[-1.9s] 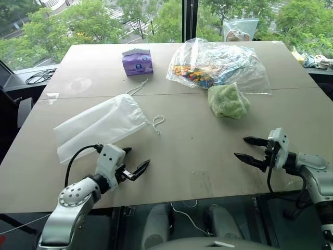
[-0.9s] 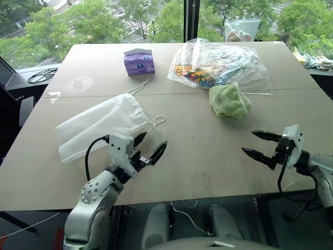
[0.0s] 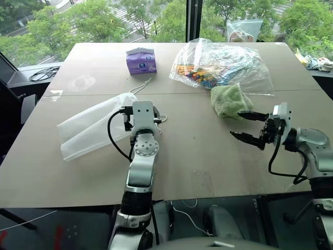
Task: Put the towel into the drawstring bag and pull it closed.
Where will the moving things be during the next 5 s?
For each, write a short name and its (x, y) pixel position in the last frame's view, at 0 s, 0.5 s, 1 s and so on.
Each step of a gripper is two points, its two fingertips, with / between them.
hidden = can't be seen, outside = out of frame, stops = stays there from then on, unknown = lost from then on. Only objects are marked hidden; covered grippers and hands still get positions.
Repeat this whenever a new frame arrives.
white drawstring bag: (102, 126) (101, 126) (93, 121) (113, 108) (120, 102) (119, 102) (121, 104) (123, 105) (133, 101) (144, 97) (150, 96)
green towel: (229, 101) (229, 101) (229, 101) (229, 101) (229, 101) (229, 101) (230, 102) (231, 104) (222, 114) (204, 122) (193, 125)
left gripper: (135, 110)/(155, 107) (140, 119)/(147, 119) (133, 119)/(136, 119) (139, 113)/(142, 114) (139, 110)/(142, 110) (138, 109)/(141, 110) (140, 110)/(142, 111) (141, 113)/(143, 113) (148, 110)/(151, 111) (155, 108)/(158, 109) (161, 108)/(164, 109)
right gripper: (237, 113)/(229, 131) (237, 110)/(229, 129) (235, 110)/(227, 128) (230, 107)/(220, 126) (229, 101)/(217, 116) (229, 96)/(219, 108) (229, 97)/(220, 107) (229, 101)/(224, 107) (222, 114)/(220, 117) (207, 123)/(205, 125) (196, 125)/(195, 127)

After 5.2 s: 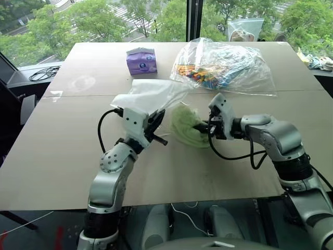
white drawstring bag: (152, 96) (157, 95) (159, 100) (161, 104) (159, 107) (158, 106) (156, 105) (155, 104) (153, 102) (152, 99) (154, 94)
green towel: (190, 127) (196, 128) (203, 128) (209, 131) (209, 131) (209, 132) (208, 133) (207, 132) (206, 132) (200, 130) (191, 125)
left gripper: (163, 108)/(165, 109) (154, 107)/(156, 108) (158, 113)/(160, 114) (162, 119)/(165, 122) (163, 125)/(172, 132) (168, 115)/(179, 126) (170, 106)/(181, 117) (171, 110)/(181, 122) (163, 105)/(174, 118) (156, 100)/(166, 111) (158, 100)/(164, 107)
right gripper: (194, 126)/(193, 128) (202, 125)/(200, 127) (209, 126)/(208, 127) (215, 129)/(213, 130) (215, 130)/(214, 131) (215, 130)/(213, 132) (213, 131)/(212, 133) (213, 131)/(212, 132) (213, 131)/(211, 132) (207, 128)/(206, 130) (198, 124)/(196, 126)

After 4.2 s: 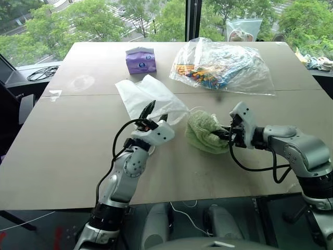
white drawstring bag: (151, 102) (153, 97) (155, 92) (160, 87) (162, 74) (163, 60) (164, 49) (172, 55) (166, 79) (159, 101) (157, 106)
green towel: (206, 132) (197, 128) (187, 123) (182, 119) (185, 112) (189, 105) (193, 96) (198, 86) (195, 93) (192, 107) (188, 116)
left gripper: (156, 100)/(168, 114) (157, 100)/(165, 110) (159, 100)/(163, 105) (165, 104)/(168, 106) (173, 106)/(175, 107) (181, 107)/(182, 109) (186, 107)/(188, 109) (197, 100)/(199, 102) (193, 86)/(194, 88) (184, 85)/(186, 86) (185, 94)/(187, 95)
right gripper: (213, 131)/(211, 132) (203, 127)/(202, 128) (194, 123)/(192, 124) (184, 115)/(182, 117) (187, 105)/(186, 107) (191, 95)/(190, 97) (195, 84)/(194, 86) (201, 74)/(199, 76) (193, 77)/(191, 79) (191, 94)/(189, 95) (192, 113)/(191, 115)

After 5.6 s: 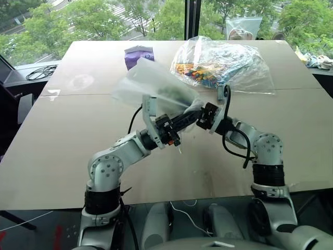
white drawstring bag: (159, 91) (183, 103) (182, 108) (183, 108) (184, 107) (182, 109) (179, 113) (180, 103) (182, 86) (187, 83) (185, 92)
green towel: (175, 97) (182, 99) (186, 111) (186, 110) (185, 109) (184, 110) (182, 114) (182, 105) (184, 89) (188, 85) (186, 94)
left gripper: (201, 110)/(202, 112) (196, 115)/(197, 117) (183, 100)/(184, 102) (181, 98)/(182, 100) (179, 97)/(181, 98) (172, 110)/(175, 115) (158, 134)/(165, 142) (144, 117)/(150, 124) (123, 83)/(126, 86) (100, 80)/(103, 81) (114, 94)/(124, 97)
right gripper: (178, 99)/(177, 102) (186, 97)/(184, 102) (202, 125)/(197, 133) (209, 126)/(206, 131) (216, 127)/(214, 129) (220, 124)/(219, 126) (220, 123)/(219, 124) (231, 105)/(229, 106) (249, 76)/(248, 77) (273, 71)/(272, 73) (253, 98)/(247, 102)

